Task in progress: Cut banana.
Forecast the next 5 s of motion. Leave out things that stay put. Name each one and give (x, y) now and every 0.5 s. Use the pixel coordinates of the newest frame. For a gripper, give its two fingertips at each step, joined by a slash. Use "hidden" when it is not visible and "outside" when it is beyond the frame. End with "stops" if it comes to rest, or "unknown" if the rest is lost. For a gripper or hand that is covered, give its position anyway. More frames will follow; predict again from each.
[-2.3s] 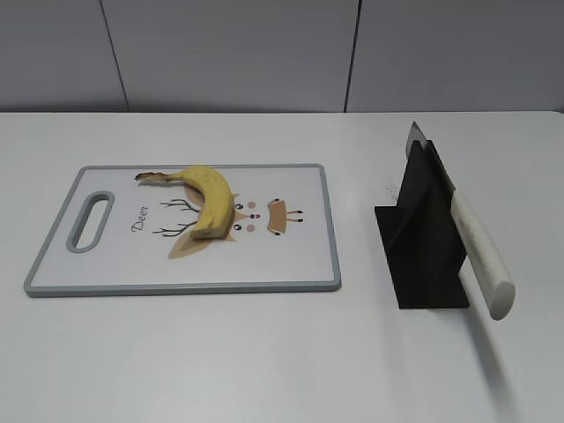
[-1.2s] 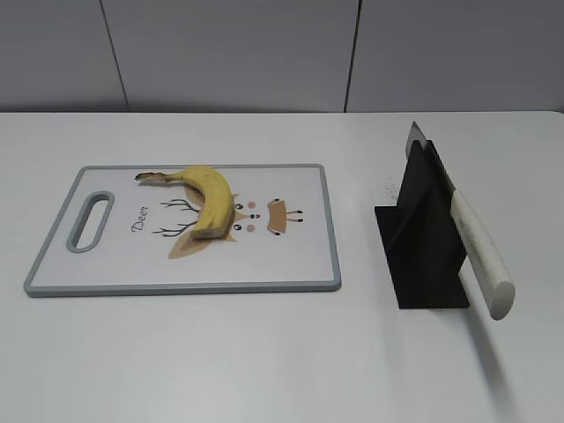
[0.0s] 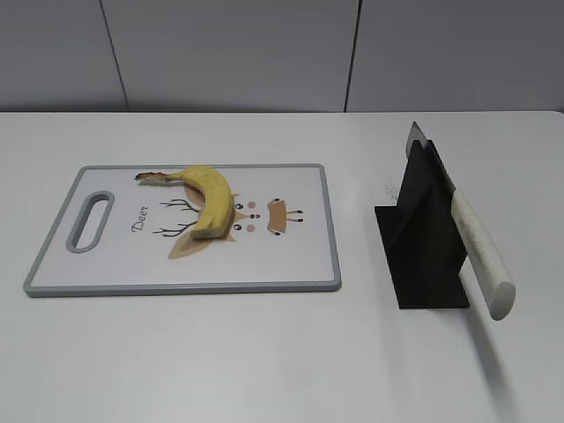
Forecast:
white-handled knife: (455, 213) (455, 213) (455, 213) (455, 213) (455, 213) (455, 213) (455, 213) (463, 199) (470, 185) (478, 163) (479, 117)
robot's right gripper: outside outside outside (531, 249)/outside (473, 259)/(523, 257) (460, 269)/(508, 266) (459, 284)/(500, 283) (466, 286)/(486, 286) (470, 262)/(491, 264) (486, 227)/(508, 229) (503, 188)/(524, 187)

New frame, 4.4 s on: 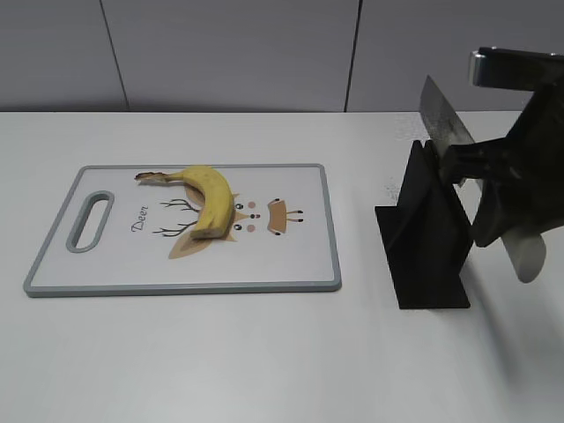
white-handled knife: (478, 173) (479, 126) (464, 83) (418, 65) (363, 75) (312, 81) (261, 86) (234, 122) (219, 145) (222, 146) (225, 146)
robot's left gripper: outside outside outside outside outside outside (27, 20)/(36, 75) (111, 68)/(109, 118) (125, 103)/(122, 145) (136, 123)/(135, 157) (137, 135)/(137, 138)
robot's right gripper: (482, 238)/(503, 240) (499, 194)/(521, 194) (506, 160)/(524, 154) (500, 138)/(511, 127) (453, 129)/(459, 116) (411, 118)/(411, 105) (370, 119)/(370, 107) (328, 145)/(326, 133) (318, 162)/(317, 151) (314, 157)/(313, 146) (311, 159)/(311, 148)

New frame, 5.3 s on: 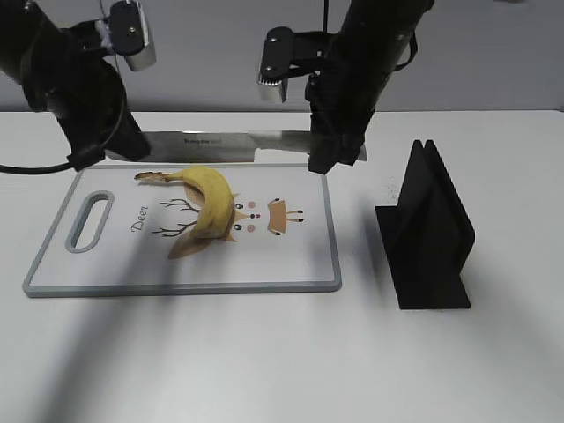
white-handled knife: (227, 146) (240, 178) (244, 193) (249, 199) (249, 202) (247, 212) (247, 215) (247, 215) (242, 203) (245, 208) (252, 163)
robot's left gripper: (145, 149)/(145, 151) (165, 185)/(165, 187) (168, 196)/(168, 198) (179, 207)/(179, 209) (178, 206)/(178, 208) (173, 219)/(173, 221) (173, 219)/(173, 221) (172, 218)/(172, 220) (167, 205)/(167, 208) (165, 178)/(169, 214) (150, 117)/(160, 165)
robot's right gripper: (315, 169)/(316, 158) (324, 195)/(325, 185) (325, 212)/(326, 202) (331, 212)/(331, 203) (329, 220)/(329, 210) (324, 227)/(325, 217) (323, 239)/(323, 229) (322, 235)/(323, 224) (321, 220)/(322, 210) (319, 223)/(319, 214) (310, 201)/(311, 191)

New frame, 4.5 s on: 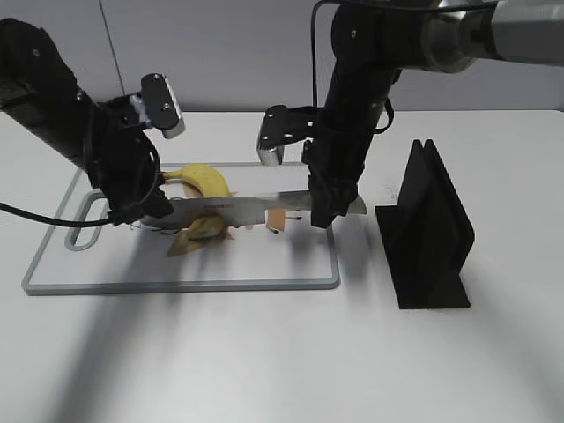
white-handled knife: (245, 210) (252, 165) (259, 120) (275, 75) (330, 33) (386, 2) (457, 63) (482, 119) (482, 141) (472, 154) (469, 174)
robot's left gripper: (166, 181)/(169, 214) (151, 119)/(160, 167) (109, 56)/(135, 105) outside/(47, 30) outside outside outside outside stops
robot's right gripper: (319, 223)/(319, 214) (310, 202)/(311, 193) (312, 161)/(314, 151) (340, 116)/(347, 107) (367, 65)/(381, 60) (406, 46)/(424, 44) (482, 117)/(503, 115) (507, 182)/(529, 182) (498, 204)/(519, 205) (482, 211)/(502, 212) (484, 220)/(503, 220)

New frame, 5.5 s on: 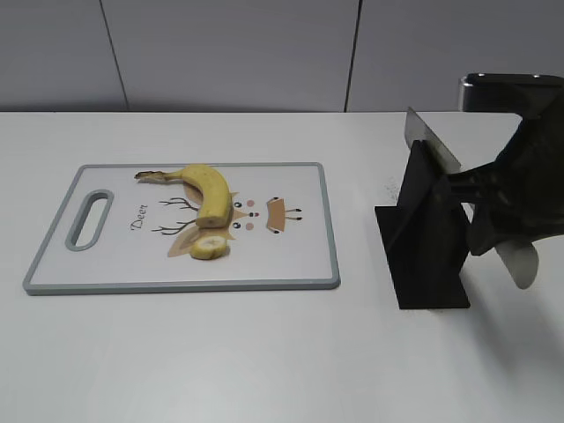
white-handled knife: (465, 192) (453, 197) stops
robot's right gripper: (479, 247)/(499, 247) (463, 252)/(482, 253) (429, 231)/(491, 235) (460, 128)/(529, 115) (559, 158)/outside outside outside outside stops

